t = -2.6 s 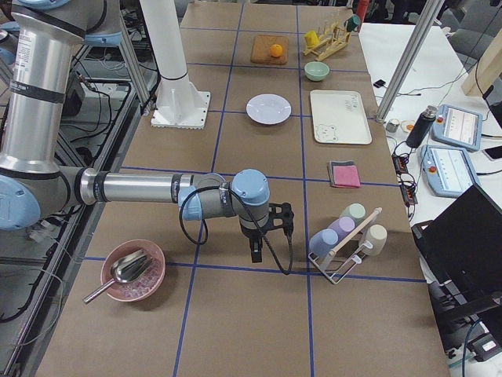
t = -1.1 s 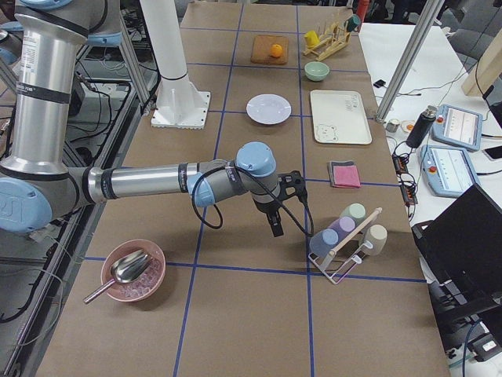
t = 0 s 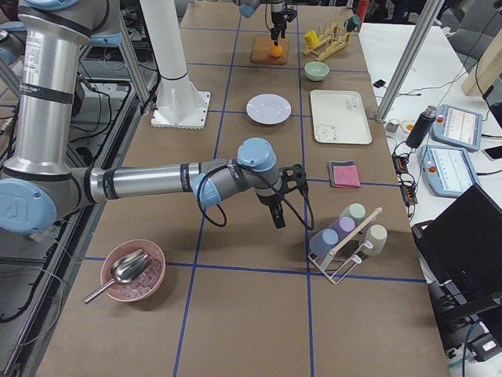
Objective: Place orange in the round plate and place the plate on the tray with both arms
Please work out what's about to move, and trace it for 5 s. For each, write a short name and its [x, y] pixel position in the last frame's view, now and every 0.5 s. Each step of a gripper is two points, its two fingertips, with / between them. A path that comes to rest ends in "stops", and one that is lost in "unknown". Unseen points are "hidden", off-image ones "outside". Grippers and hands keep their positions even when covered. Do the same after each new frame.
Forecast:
orange: [276, 50] [276, 50] [279, 52] [283, 54] [284, 61] [279, 78] [275, 96] [270, 104] [266, 110] stops
robot's left gripper: [282, 43]/[276, 49] [281, 48]/[274, 54] [278, 51]/[272, 57] [279, 52]/[273, 57] [286, 61]/[282, 67] [279, 82]/[276, 89] [275, 97]/[272, 106] [268, 104]/[265, 113] [268, 102]/[264, 113] [287, 71]/[282, 80] [305, 26]/[298, 35]
robot's right gripper: [275, 199]/[281, 224] [275, 200]/[281, 224] [275, 201]/[281, 225] [275, 201]/[281, 226] [276, 199]/[280, 223] [282, 182]/[282, 207] [285, 159]/[279, 182] [286, 146]/[279, 169] [289, 132]/[281, 154] [289, 119]/[279, 139] [279, 111]/[269, 129]

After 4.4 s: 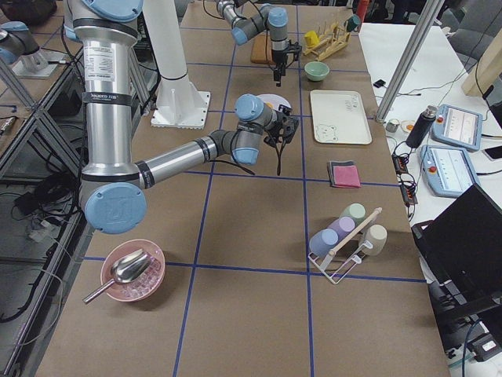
orange: [266, 110] [266, 110] [266, 110] [266, 110] [266, 110] [266, 110] [266, 110] [269, 109] [275, 108] [290, 104] [316, 103]
white round plate: [268, 108] [268, 108] [268, 108] [268, 108] [268, 108] [268, 108] [268, 108] [271, 108] [275, 106] [285, 102] [310, 101]
robot's left gripper: [283, 80]/[278, 90] [303, 35]/[296, 44] [299, 3]/[295, 10] outside stops
robot's right gripper: [290, 121]/[281, 142] [282, 112]/[272, 131] [266, 108]/[257, 125] [256, 107]/[247, 122] [255, 107]/[245, 121] [260, 110]/[250, 124] [262, 112]/[254, 123] [263, 115]/[258, 122] [264, 116]/[263, 118] [274, 107]/[273, 108] [295, 105]/[295, 106]

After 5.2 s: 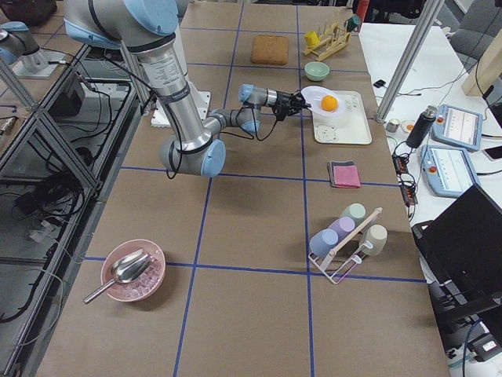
orange: [329, 103] [344, 110] [350, 113] stops
white round plate: [322, 101] [337, 108] [343, 112] stops
robot's right gripper: [312, 108]/[312, 108] [333, 110]/[332, 111] [330, 101]/[322, 113] [321, 107]/[312, 123] [325, 128]/[320, 144] [320, 169]/[322, 189] [292, 220]/[296, 245] [264, 245]/[266, 273] [262, 244]/[263, 272] [259, 238]/[260, 266] [258, 239]/[258, 266]

